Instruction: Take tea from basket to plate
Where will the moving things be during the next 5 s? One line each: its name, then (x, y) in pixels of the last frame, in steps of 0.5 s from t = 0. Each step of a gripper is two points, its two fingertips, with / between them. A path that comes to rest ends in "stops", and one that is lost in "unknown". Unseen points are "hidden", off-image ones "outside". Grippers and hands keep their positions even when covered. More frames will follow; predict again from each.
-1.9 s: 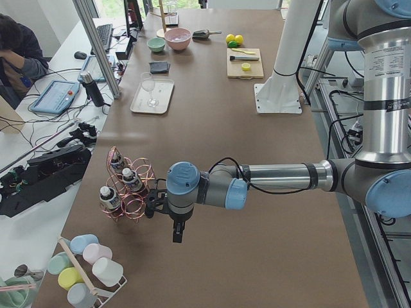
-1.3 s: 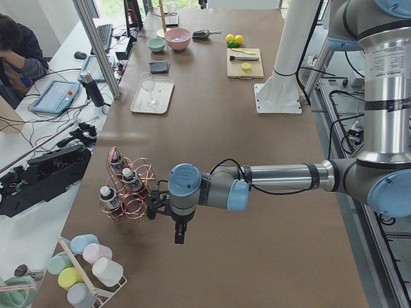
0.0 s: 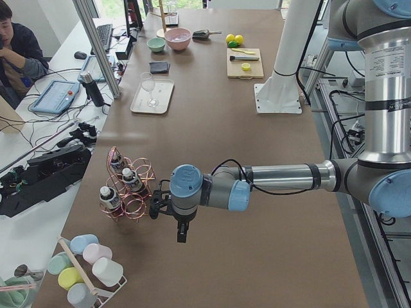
robot's left gripper: (182, 237)/(186, 213) (185, 238)/(188, 214) (185, 238)/(188, 214) (184, 236)/(187, 213) (180, 231)/(184, 208) (158, 214)/(172, 194) (133, 189)/(156, 178) (118, 172)/(143, 166) (97, 159)/(124, 155) (99, 157)/(123, 155) (102, 159)/(124, 159)

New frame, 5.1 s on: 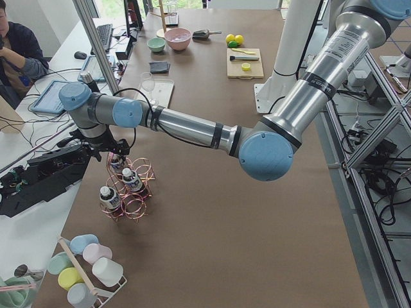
copper wire basket: (127, 187) (127, 187) (129, 187) (133, 184) (149, 155) (164, 125) (179, 108) (194, 92) (206, 79) (207, 81) (207, 83)
tea bottle with white cap: (119, 166) (119, 166) (120, 166) (123, 166) (138, 138) (154, 111) (169, 95) (185, 80) (198, 68) (199, 70) (199, 72)
tea bottle with white cap: (112, 201) (112, 201) (113, 200) (116, 198) (133, 168) (151, 138) (167, 120) (184, 103) (197, 90) stops
tea bottle with white cap: (134, 183) (134, 183) (136, 182) (141, 179) (156, 151) (172, 123) (186, 106) (201, 90) (213, 77) (214, 80) (213, 82)
robot's left gripper: (102, 160)/(124, 160) (104, 161)/(123, 161) (110, 163)/(120, 163) (111, 157)/(117, 157) (119, 129)/(125, 129) (145, 92)/(151, 92) (168, 71)/(173, 71) (186, 56)/(191, 56) (200, 52)/(204, 51) (202, 55)/(206, 55) (200, 58)/(204, 58)
robot's right gripper: (204, 7)/(208, 1) (205, 7)/(208, 1) (205, 7)/(208, 1) (205, 7)/(208, 1) (204, 7)/(208, 1) (204, 7)/(208, 1) (205, 7)/(208, 1) (205, 7)/(208, 1) (204, 9)/(207, 4) (197, 10)/(199, 5) (188, 15)/(187, 10)

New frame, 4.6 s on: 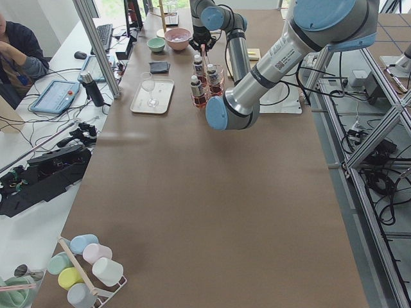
robot's right gripper: (195, 10)/(196, 5) (188, 16)/(186, 12) (184, 20)/(180, 17) (179, 24)/(175, 21) (182, 31)/(178, 28) (186, 39)/(181, 35) (192, 51)/(187, 46) (198, 61)/(193, 54) (199, 65)/(193, 58) stops

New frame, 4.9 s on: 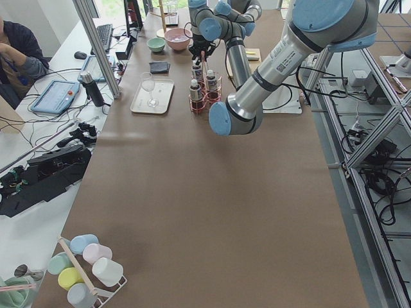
copper wire basket: (205, 88) (205, 88) (205, 88) (205, 89) (205, 89) (204, 88) (204, 88) (202, 87) (200, 85) (185, 95) (169, 106)
tea bottle with white cap: (198, 74) (198, 74) (197, 73) (197, 70) (196, 66) (194, 59) (188, 44) (175, 46) (161, 53) (159, 61) (158, 68)
tea bottle with white cap: (196, 96) (196, 96) (196, 96) (196, 96) (196, 96) (196, 96) (195, 96) (194, 95) (192, 94) (175, 104) (158, 115)
tea bottle with white cap: (212, 86) (212, 86) (212, 87) (212, 87) (211, 86) (211, 86) (210, 85) (209, 85) (207, 84) (192, 93) (177, 104)
robot's left gripper: (201, 62)/(205, 61) (201, 63)/(205, 63) (201, 63)/(205, 63) (200, 63)/(204, 63) (200, 63)/(204, 62) (201, 62)/(205, 62) (201, 62)/(205, 62) (201, 62)/(205, 62) (196, 60)/(200, 60) (184, 61)/(188, 61) (165, 70)/(170, 71)
robot's right gripper: (196, 64)/(192, 59) (196, 65)/(194, 62) (196, 63)/(194, 60) (195, 58)/(193, 55) (193, 53)/(191, 50) (193, 42)/(191, 40) (186, 24)/(185, 22) (176, 23)/(175, 20) (158, 36)/(157, 33) (150, 48)/(149, 45) (153, 56)/(151, 53)

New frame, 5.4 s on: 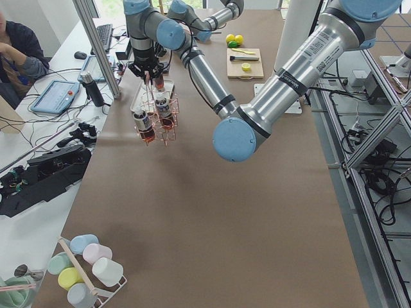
copper wire basket: (156, 115) (139, 143) (131, 162) (126, 177) (122, 191) (125, 193) stops
tea bottle with white cap: (144, 124) (123, 153) (113, 174) (108, 189) (103, 204) (105, 206) (108, 207) stops
tea bottle with white cap: (164, 112) (147, 138) (138, 156) (134, 171) (129, 185) (132, 187) (134, 189) (136, 190) stops
robot's left gripper: (147, 84)/(152, 84) (123, 108)/(129, 109) (109, 140)/(115, 140) (104, 159)/(110, 159) (103, 166)/(109, 167) (105, 170)/(111, 170) (106, 171)/(112, 171) (107, 172)/(113, 172) (102, 171)/(118, 171) (99, 167)/(124, 168) (106, 181)/(133, 174)
robot's right gripper: (154, 59)/(153, 56) (156, 62)/(155, 59) (159, 64)/(155, 55) (158, 59)/(154, 51) (163, 39)/(160, 31) (180, 30)/(179, 23) (196, 23)/(194, 16) (204, 6)/(205, 0) (210, 1)/outside stops

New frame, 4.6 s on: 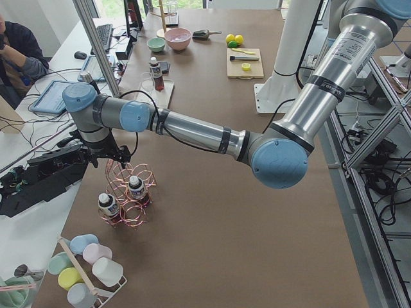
robot's left gripper: (99, 166)/(124, 167) (111, 187)/(138, 178) (143, 218)/(165, 202) (180, 231)/(188, 206) (197, 228)/(196, 203) stops

